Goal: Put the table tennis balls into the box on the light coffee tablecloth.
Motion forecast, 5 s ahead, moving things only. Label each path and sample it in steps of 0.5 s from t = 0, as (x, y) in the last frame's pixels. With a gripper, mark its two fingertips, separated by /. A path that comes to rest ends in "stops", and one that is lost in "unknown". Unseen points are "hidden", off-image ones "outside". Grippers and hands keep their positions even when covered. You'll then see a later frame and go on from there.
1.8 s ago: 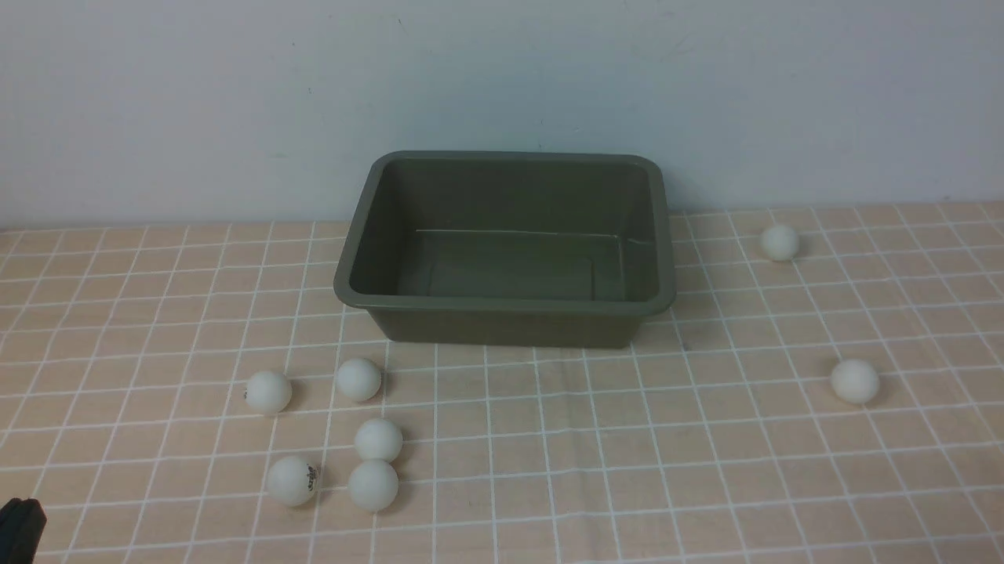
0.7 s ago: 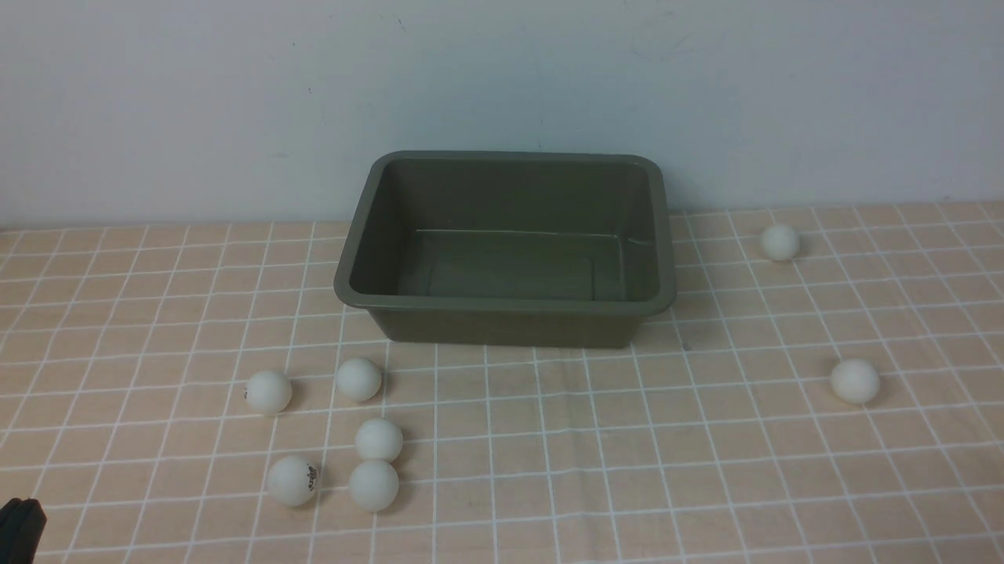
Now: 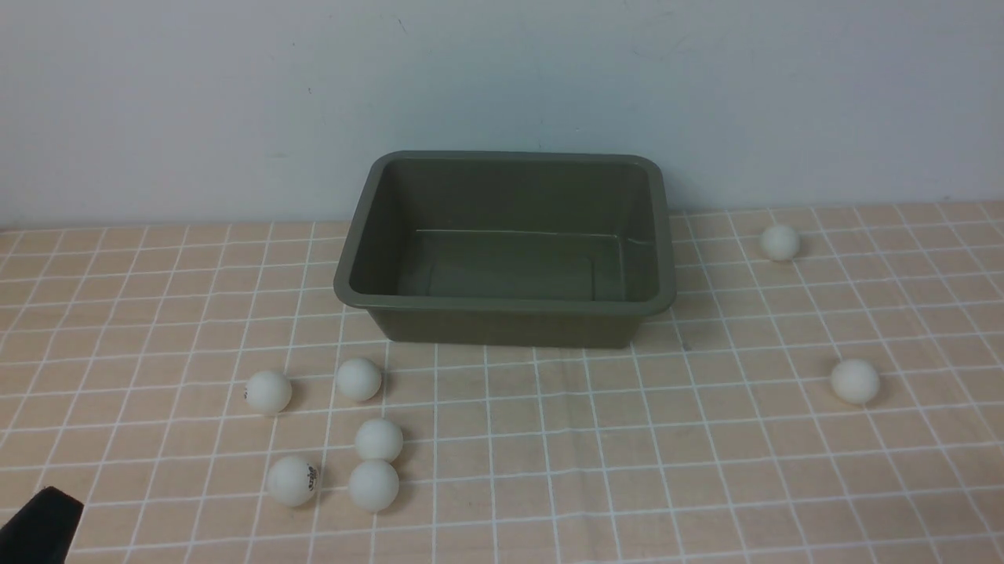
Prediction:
white table tennis ball: (268, 392) (268, 392) (268, 392) (268, 392) (268, 392) (268, 392) (268, 392) (268, 392) (257, 392) (275, 250) hidden
robot's left gripper: (59, 505)/(60, 505) (49, 489)/(49, 488) (59, 497)/(55, 477) outside (107, 276)/(195, 309) (165, 357)/(237, 369) (219, 333)/(279, 340) (230, 359)/(286, 366) (239, 399)/(291, 404) (248, 280)/(286, 285) (414, 192)/(447, 204)
robot's right gripper: outside outside outside outside outside (925, 304)/outside (905, 292)/(982, 289) (904, 295)/(980, 293) (903, 295)/(980, 293) (894, 305)/(970, 304) (845, 344)/(911, 348)

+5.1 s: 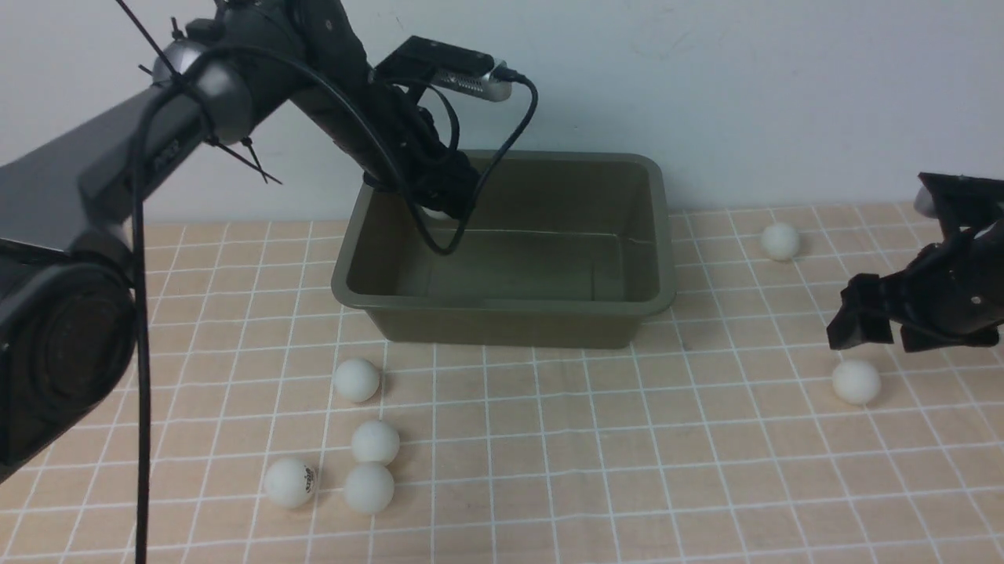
white table tennis ball: hidden (452, 273) (466, 282) (481, 291) (497, 294) (511, 289) (513, 288) (504, 291) (490, 289) (479, 286) (475, 283)
white table tennis ball: (855, 381) (855, 381) (749, 301) (643, 221) (583, 206) (572, 216) (563, 227) (541, 271) stops
robot's left gripper: (435, 197)/(467, 210) (438, 197)/(478, 214) (267, 71)/(317, 83) (195, 362)/(242, 372) (255, 416)/(296, 426) (267, 435)/(311, 461) (254, 451)/(298, 476) (266, 450)/(311, 473) (276, 477)/(310, 492) (278, 359)/(314, 370) (378, 229)/(412, 240)
robot's right gripper: (837, 340)/(901, 343) (823, 361)/(885, 365) (829, 375)/(868, 380) (635, 196)/(670, 194) (554, 216)/(586, 211) (548, 218)/(580, 213) (538, 222)/(570, 215) (526, 219)/(573, 208) outside (837, 145)/(894, 144) (799, 199)/(850, 200)

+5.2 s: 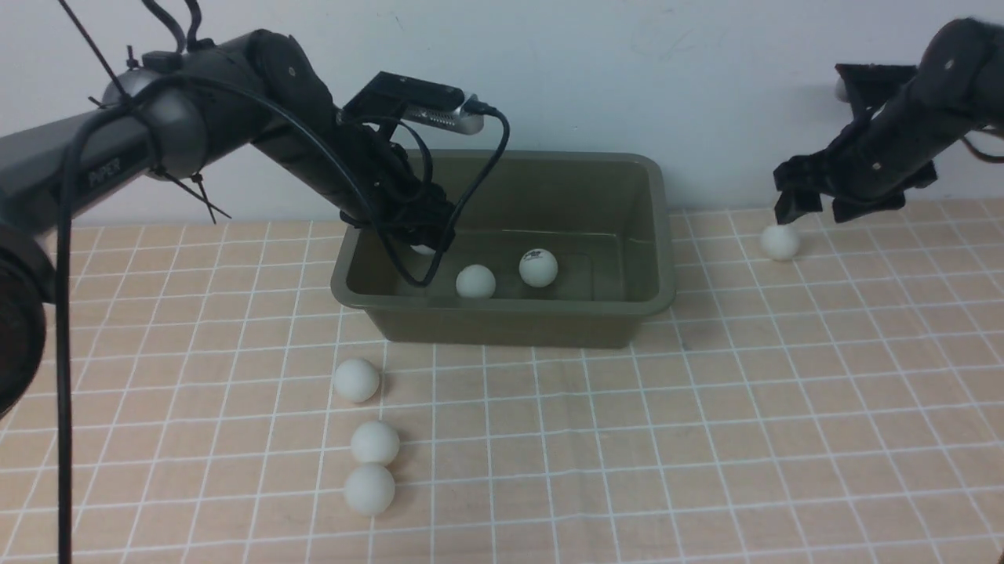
white table tennis ball: (424, 237) (439, 285) (449, 296) stops
white table tennis ball: (780, 241) (772, 237) hidden hidden hidden hidden hidden hidden hidden (610, 249) (610, 255)
robot's left gripper: (416, 227)/(448, 238) (417, 240)/(456, 258) (418, 232)/(459, 251) (322, 174)/(375, 198) (276, 358)/(329, 385) (317, 369)/(369, 389) (327, 373)/(377, 391) (348, 375)/(397, 391) (349, 369)/(398, 384) (356, 376)/(392, 388) (337, 368)/(375, 381)
robot's right gripper: (778, 217)/(827, 216) (756, 232)/(805, 225) (752, 246)/(793, 240) (759, 242)/(795, 239) (700, 167)/(737, 163) (572, 181)/(606, 172) (563, 179)/(596, 170) (553, 200)/(585, 191) (552, 224)/(585, 213) (551, 180)/(590, 168) (741, 28)/(795, 13)

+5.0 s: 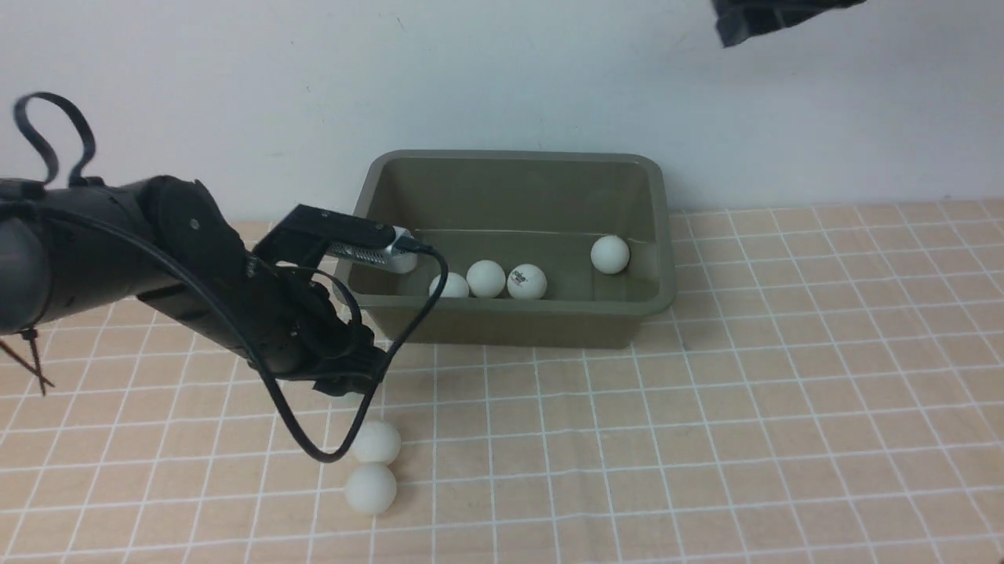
white table tennis ball: (527, 282) (531, 282) (532, 282) (532, 281) (538, 273) (544, 257) stops
white table tennis ball: (449, 290) (449, 290) (449, 290) (447, 289) (440, 282) (455, 281) (470, 287) (484, 293) (491, 296) (491, 296) (503, 297)
white table tennis ball: (610, 254) (606, 271) (602, 276) (599, 270) (601, 264) (599, 273) stops
white table tennis ball: hidden (439, 216) (444, 223) (465, 244) (552, 312) hidden hidden hidden hidden hidden hidden
white table tennis ball: (376, 442) (376, 442) (376, 442) (376, 442) (376, 442) (376, 442) (375, 442) (374, 443) (367, 439) (377, 323) (397, 231)
white table tennis ball: (372, 487) (372, 487) (372, 487) (372, 487) (372, 487) (371, 487) (367, 489) (363, 491) (352, 497) stops
robot's left gripper: (339, 370)/(377, 383) (387, 220)/(426, 235) (447, 232)/(481, 244) (446, 210)/(483, 229) (396, 242)/(442, 267) (311, 355)/(368, 377) (369, 403)/(422, 425) (362, 420)/(411, 444) (368, 432)/(410, 452) (343, 339)/(383, 360) (429, 211)/(464, 231)
robot's right gripper: (732, 32)/(786, 16) (957, 45)/(986, 43) outside outside outside outside outside outside outside outside outside

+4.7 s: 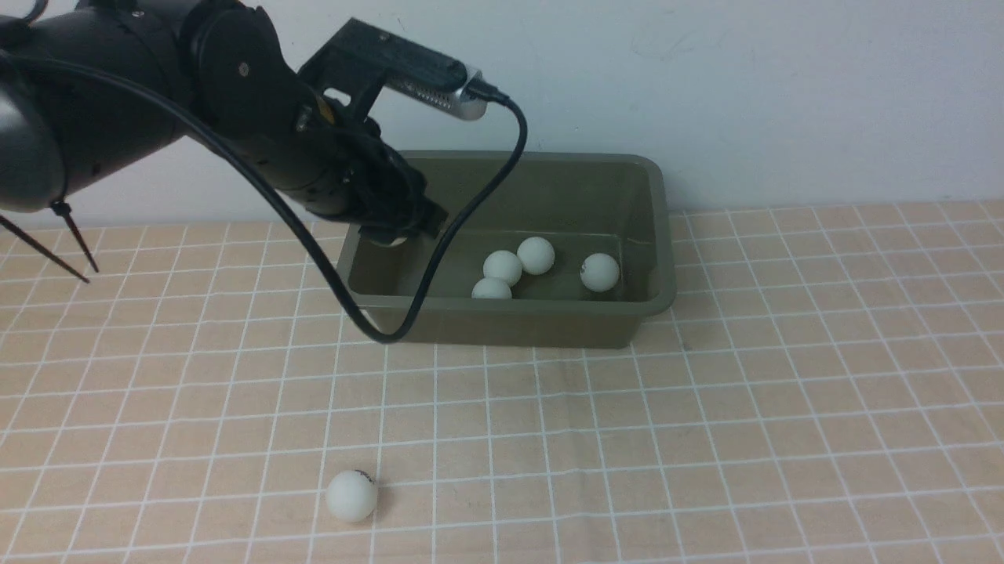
white table tennis ball: (491, 296) (513, 298) (532, 298) (542, 289) (552, 281) (560, 274) stops
white table tennis ball: (389, 226) (405, 236) (417, 243) (419, 238) (420, 232) (420, 227) (420, 227) (420, 227) (420, 227) hidden (420, 227)
white table tennis ball: (351, 495) (351, 498) (351, 500) (351, 500) (351, 500) (352, 500) (354, 501) hidden (428, 213) (466, 278) (479, 291)
robot's left gripper: (376, 207)/(417, 228) (447, 229)/(482, 250) (435, 221)/(477, 241) (342, 224)/(392, 248) (292, 432)/(343, 459) (326, 454)/(371, 481) (347, 474)/(390, 501) (351, 484)/(386, 507) (420, 196)/(458, 217) (463, 242)/(501, 257) (421, 220)/(435, 228)

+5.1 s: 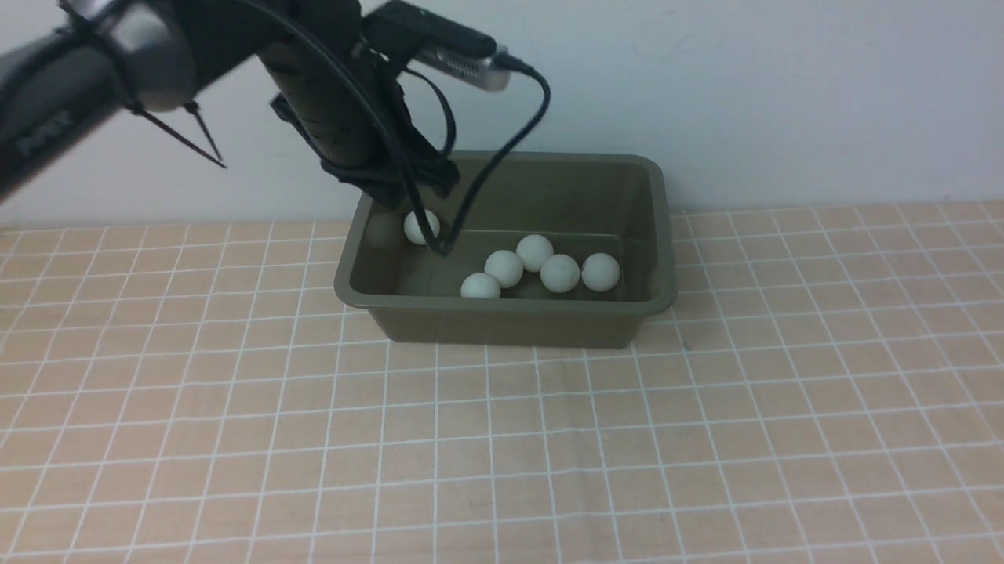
robot's left gripper: (395, 195)/(398, 197) (271, 199)/(271, 199) (160, 427)/(160, 427) (158, 433)/(158, 433) (1, 460)/(1, 460) outside stops
robot's right gripper: outside outside (1001, 375)/(1001, 375) (977, 423)/(977, 423) (958, 479)/(958, 479) (949, 537)/(949, 537) (948, 550)/(948, 550) outside outside outside outside

